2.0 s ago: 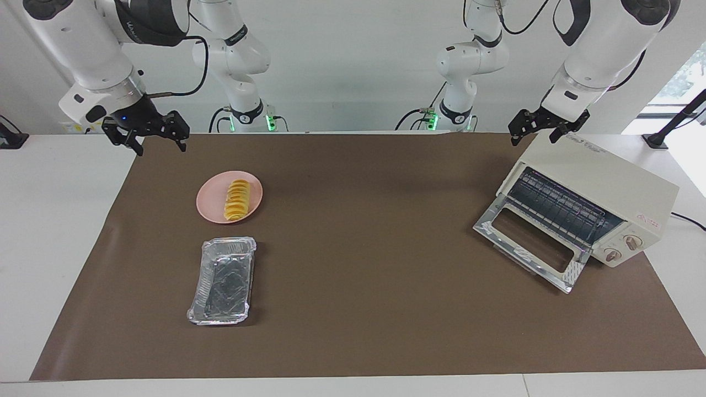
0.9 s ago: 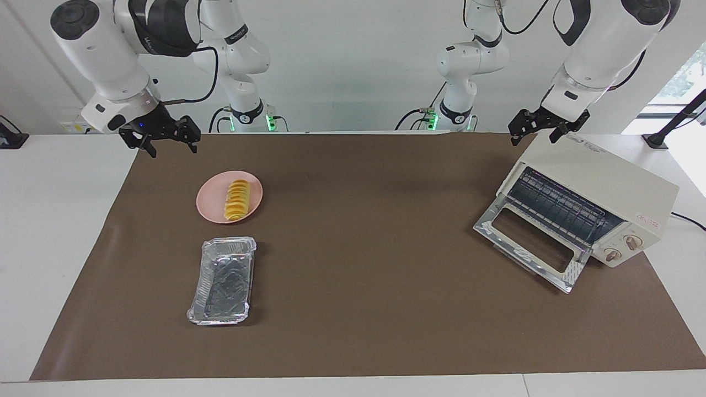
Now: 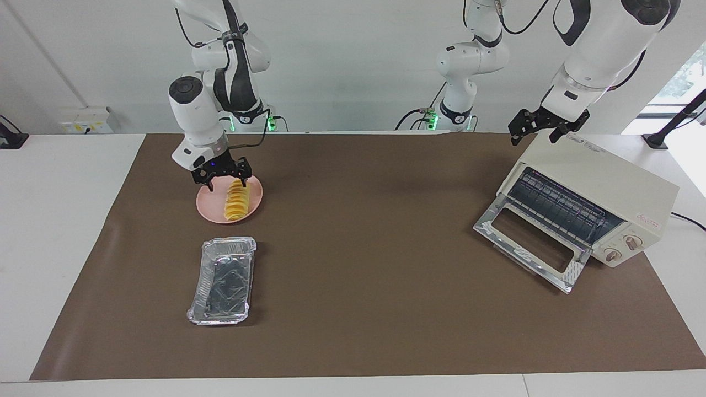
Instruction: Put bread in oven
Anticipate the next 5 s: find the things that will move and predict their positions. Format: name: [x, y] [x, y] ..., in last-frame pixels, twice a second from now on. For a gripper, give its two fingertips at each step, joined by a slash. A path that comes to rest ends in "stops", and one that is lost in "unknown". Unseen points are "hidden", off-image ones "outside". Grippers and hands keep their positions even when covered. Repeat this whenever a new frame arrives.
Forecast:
yellow ridged bread: [237, 200] [237, 200] [237, 200] [240, 200] [235, 201] [225, 218] [223, 257] [224, 281] [227, 286] stops
robot's right gripper: [214, 192]/[244, 188] [219, 207]/[248, 203] [228, 208]/[242, 207] [238, 208]/[243, 208] [230, 204]/[235, 204] [218, 229]/[224, 228] [216, 271]/[222, 270] [218, 291]/[224, 290] [220, 295]/[227, 294] [199, 286]/[233, 279] [180, 286]/[217, 278]

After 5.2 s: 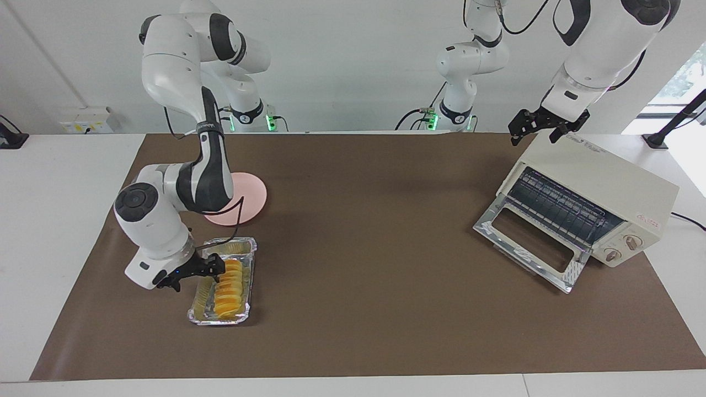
yellow ridged bread: [228, 288] [228, 288] [225, 287] [244, 269] [307, 249] [366, 239] [381, 244] stops
foil tray: [224, 280] [223, 280] [221, 279] [242, 262] [307, 241] [368, 232] [383, 236] stops
robot's left gripper: [516, 143]/[551, 140] [516, 143]/[551, 140] [516, 143]/[551, 140] [516, 143]/[551, 140] [516, 143]/[551, 140] [516, 143]/[551, 140] [516, 143]/[551, 140] [516, 143]/[551, 140] [515, 142]/[551, 139] [495, 140]/[531, 139] [429, 165]/[465, 168]
robot's right gripper: [179, 288]/[215, 280] [186, 291]/[205, 286] [197, 288]/[197, 288] [205, 272]/[206, 271] [276, 247]/[277, 247] [347, 234]/[348, 234] [358, 241]/[359, 241] [355, 239]/[360, 239] [330, 225]/[360, 227] [254, 212]/[290, 212] [175, 179]/[214, 173]

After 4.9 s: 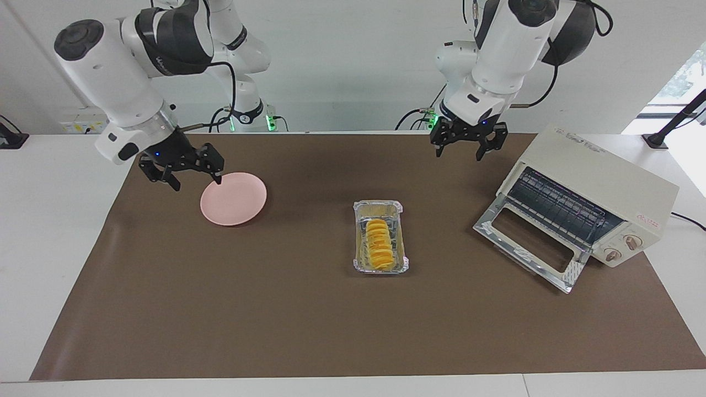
yellow ridged bread: [379, 245] [379, 245] [379, 245] [379, 245] [379, 245] [378, 243] [396, 244] [472, 237] [531, 230] [550, 221] [558, 213]
foil tray: [379, 237] [379, 237] [379, 237] [379, 237] [379, 237] [378, 236] [400, 237] [473, 231] [531, 223] [550, 215] [559, 207]
robot's left gripper: [441, 154]/[478, 157] [377, 228]/[412, 228] [344, 230]/[375, 228] [349, 227]/[368, 225] [346, 232]/[362, 230] [354, 231]/[355, 231] [369, 231]/[370, 231] [441, 233]/[442, 232] [508, 228]/[509, 227] [537, 223]/[537, 223] [545, 214]/[545, 214]
robot's right gripper: [180, 188]/[219, 182] [164, 147]/[204, 142] [158, 144]/[198, 141] [154, 141]/[195, 139] stops

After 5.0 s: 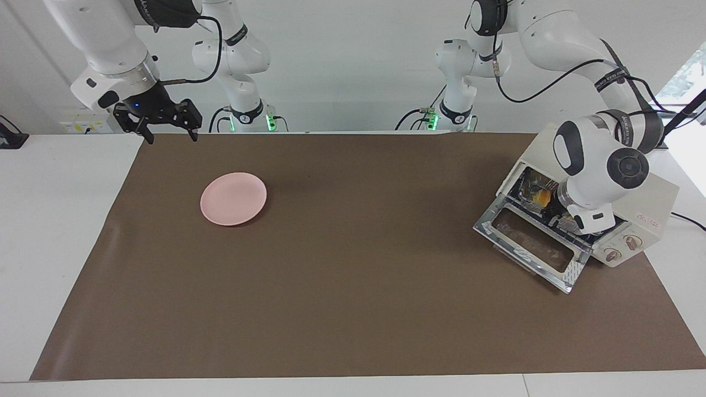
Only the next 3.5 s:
robot's left gripper: [545, 214]/[545, 214] [538, 210]/[538, 210] [534, 215]/[539, 206] [531, 231]/[551, 209] [508, 219]/[537, 201] [534, 161]/[568, 151] [531, 147]/[565, 141] [528, 148]/[562, 144]

